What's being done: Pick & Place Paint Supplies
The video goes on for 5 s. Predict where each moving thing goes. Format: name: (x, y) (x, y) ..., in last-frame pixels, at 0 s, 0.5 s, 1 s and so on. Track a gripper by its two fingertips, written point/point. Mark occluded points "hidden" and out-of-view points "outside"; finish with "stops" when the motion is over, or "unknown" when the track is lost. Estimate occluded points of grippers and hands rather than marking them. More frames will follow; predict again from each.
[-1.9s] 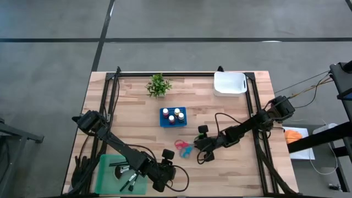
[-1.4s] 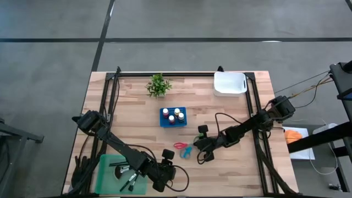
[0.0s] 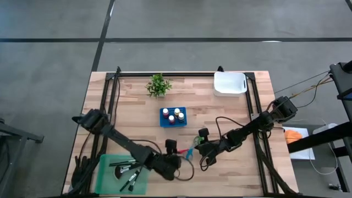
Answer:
red-handled scissors: (185, 150) (185, 150) (185, 150) (186, 150) (187, 150) (187, 150) (190, 134) (213, 98) (223, 83) hidden hidden
robot's left gripper: (182, 153)/(181, 162) (180, 145)/(181, 153) (181, 149)/(181, 150) (182, 148)/(182, 149) (183, 149)/(183, 150) (183, 148)/(183, 151) (176, 154)/(175, 163) (168, 141)/(169, 150) (164, 128)/(166, 137) stops
robot's right gripper: (195, 147)/(195, 147) (195, 147)/(195, 147) (193, 148)/(193, 148) (193, 150)/(192, 144) (194, 148)/(193, 144) (193, 147)/(193, 147) (196, 133)/(196, 133) (218, 92)/(218, 92) (231, 88)/(231, 88) (235, 87)/(235, 87) (232, 86)/(232, 86)

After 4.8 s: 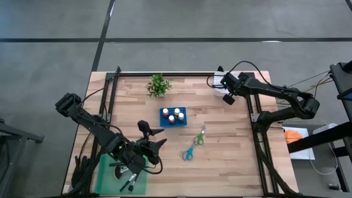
robot's right gripper: (233, 87)/(233, 87) (232, 87)/(232, 86) (226, 91)/(229, 86) (210, 132)/(209, 126) (200, 161)/(197, 155) (188, 165)/(185, 160) (184, 154)/(183, 151) stops

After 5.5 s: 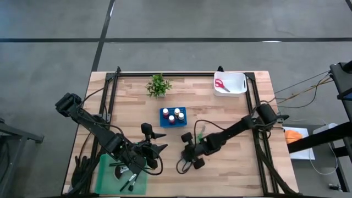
blue-handled scissors: hidden (198, 136) (221, 97) hidden hidden hidden (228, 86) stops
robot's right gripper: (183, 152)/(183, 152) (198, 126)/(198, 126) (221, 90)/(221, 90) (223, 79)/(223, 79) (229, 74)/(229, 74) (228, 77)/(232, 73) (209, 118)/(209, 113) (202, 143)/(199, 137) (195, 144)/(193, 138) (196, 138)/(194, 133) (197, 138)/(195, 133)

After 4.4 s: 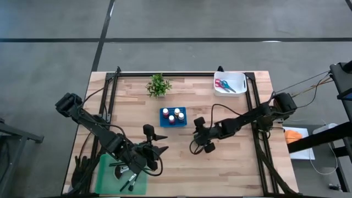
green-handled scissors: (200, 136) (200, 136) (200, 136) hidden hidden hidden hidden hidden hidden (224, 81) (224, 81)
robot's left gripper: (168, 136)/(169, 146) (168, 136)/(169, 146) (168, 136)/(169, 146) (168, 136)/(169, 146) (168, 136)/(169, 146) (168, 137)/(169, 146) (168, 136)/(169, 146) (168, 136)/(169, 146) (168, 136)/(169, 146) (167, 135)/(168, 144) (164, 130)/(164, 136)
robot's right gripper: (195, 139)/(193, 134) (196, 138)/(195, 133) (195, 138)/(194, 133) (196, 138)/(196, 137) (200, 123)/(200, 123) (214, 90)/(214, 90) (223, 77)/(223, 77) (224, 77)/(224, 77) (225, 76)/(226, 74) (218, 84)/(222, 79) (220, 98)/(221, 92)

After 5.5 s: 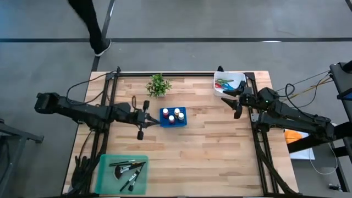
robot's left gripper: (162, 123)/(162, 124) (145, 120)/(145, 120) (140, 117)/(140, 117) stops
robot's right gripper: (221, 98)/(222, 92) (221, 98)/(222, 92) (221, 99)/(222, 93) (220, 102)/(221, 95) (220, 106)/(220, 98) (223, 110)/(223, 103) (223, 109)/(224, 102) (222, 113)/(223, 106) (222, 118)/(222, 111) stops

